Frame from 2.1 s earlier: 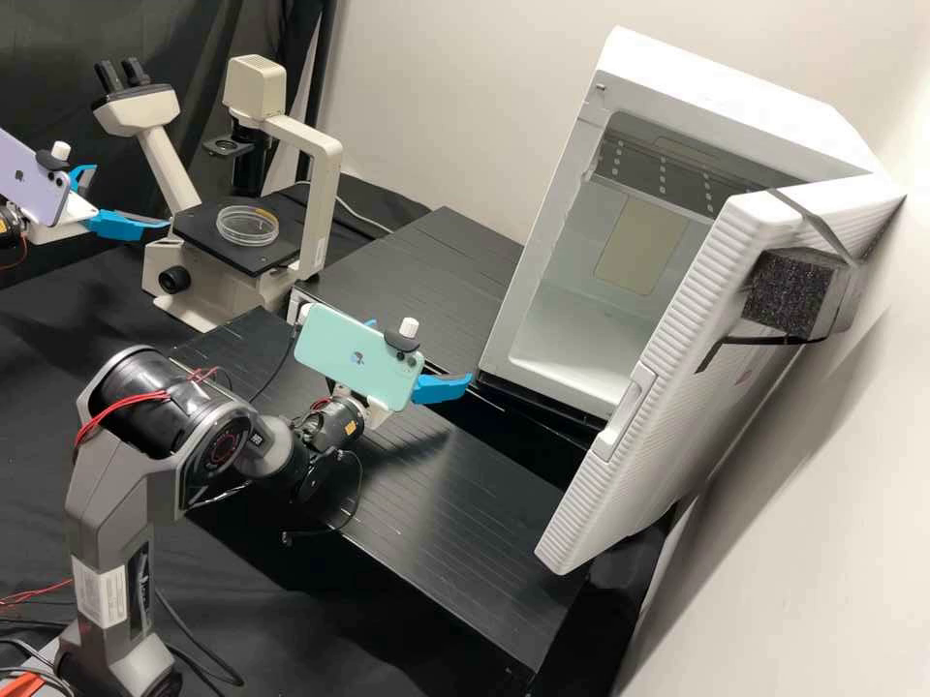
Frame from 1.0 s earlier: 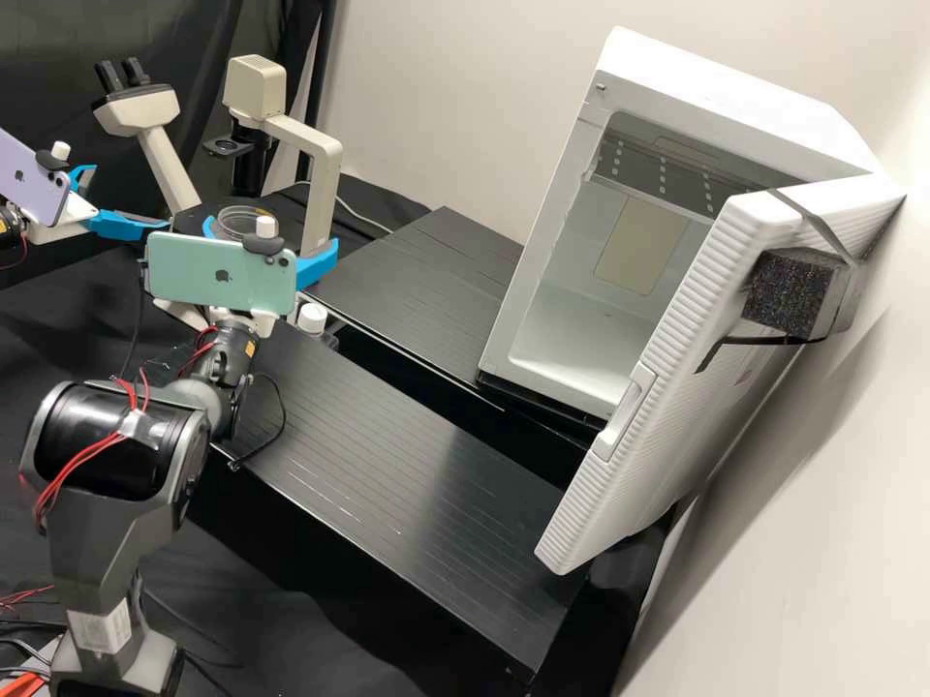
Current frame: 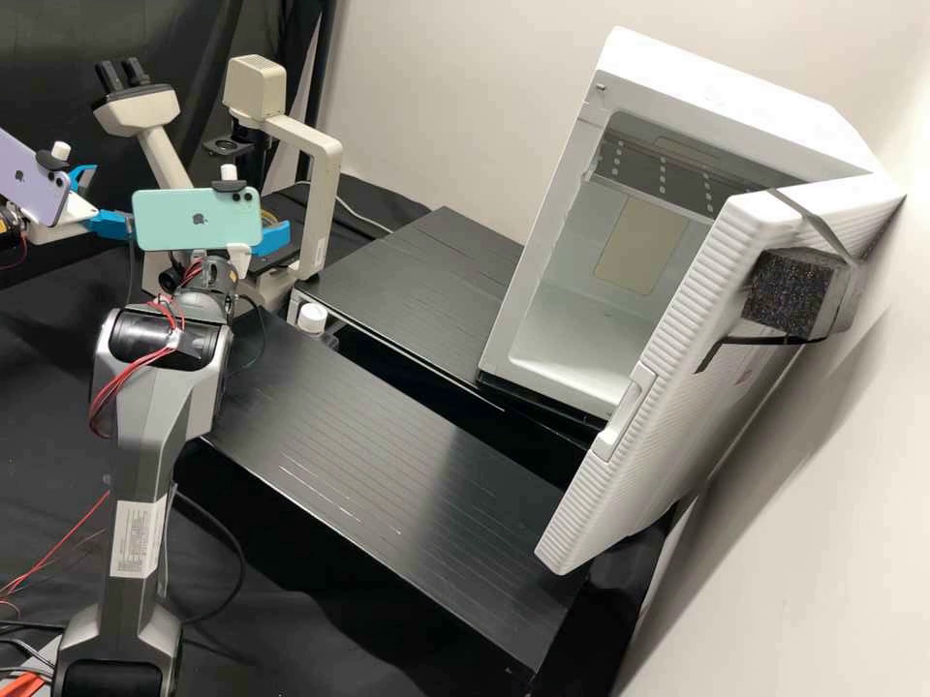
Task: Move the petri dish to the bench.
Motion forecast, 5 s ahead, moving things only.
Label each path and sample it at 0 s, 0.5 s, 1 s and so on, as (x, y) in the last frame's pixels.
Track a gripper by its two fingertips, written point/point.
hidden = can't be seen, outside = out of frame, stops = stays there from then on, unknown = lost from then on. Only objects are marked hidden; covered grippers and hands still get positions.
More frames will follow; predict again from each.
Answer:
robot's right gripper: (285, 221)/(169, 221) (293, 233)/(181, 208) (300, 231)/(191, 194) (296, 232)/(186, 203) (293, 238)/(186, 213) (300, 242)/(196, 212) (298, 242)/(196, 213) (299, 242)/(197, 217) (287, 236)/(214, 219) stops

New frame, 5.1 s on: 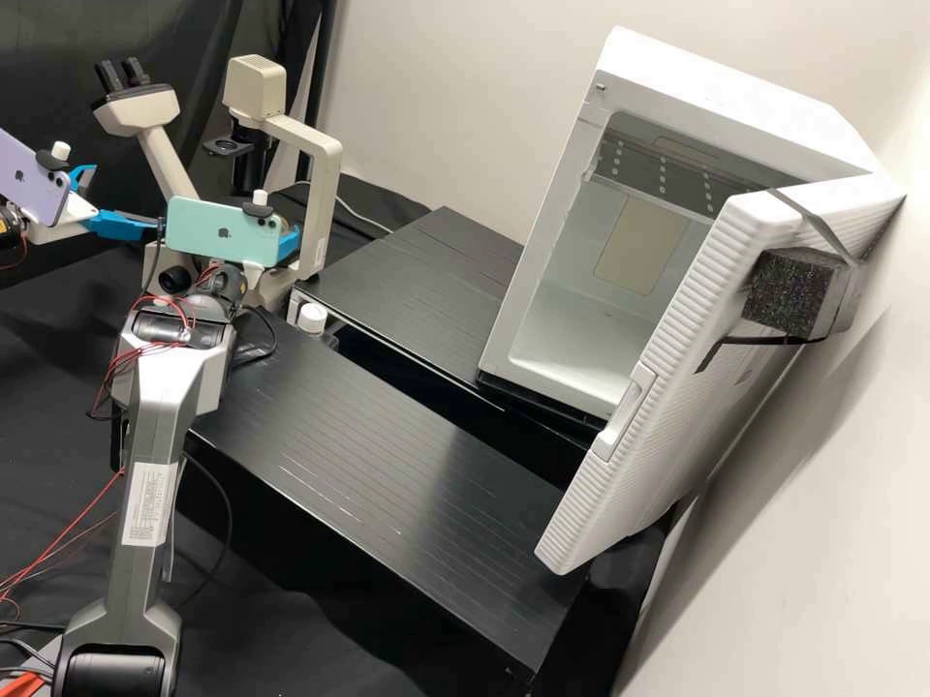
clear petri dish: hidden hidden hidden (260, 280) (313, 348) (352, 406) (350, 423) (338, 414) (340, 413) (355, 422) (356, 424)
robot's right gripper: (293, 243)/(222, 225) (285, 238)/(208, 220) (287, 241)/(206, 222) (293, 262)/(201, 246) (340, 349)/(251, 328) (403, 412)/(320, 372) (394, 440)/(311, 404) (384, 428)/(299, 393) (389, 427)/(307, 389) (400, 438)/(321, 397) (417, 451)/(304, 394)

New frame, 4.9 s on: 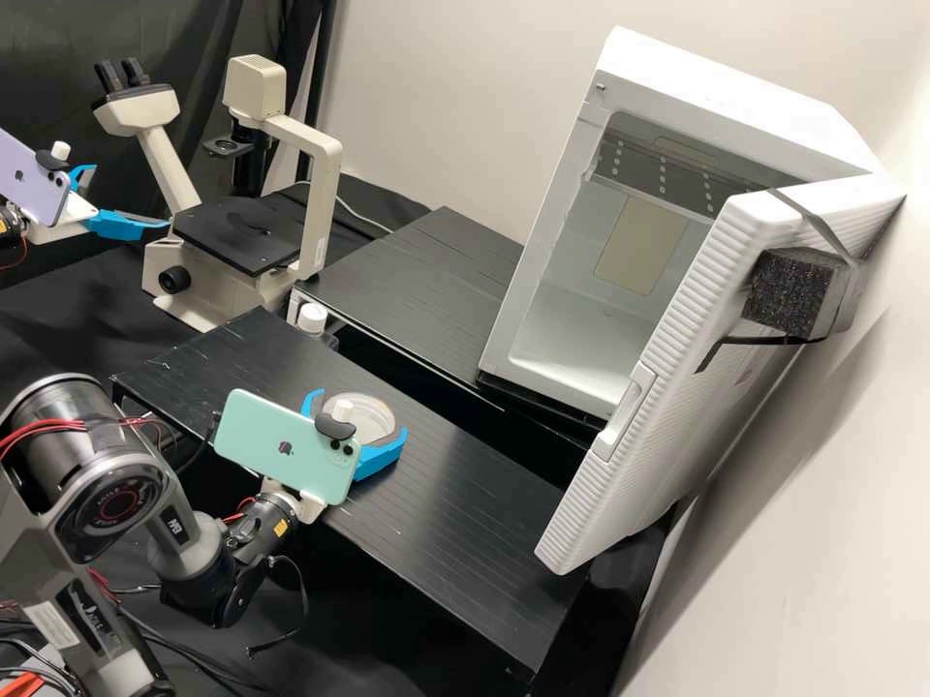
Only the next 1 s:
robot's right gripper: (418, 452)/(305, 394) (422, 441)/(309, 383) (388, 367)/(261, 315)

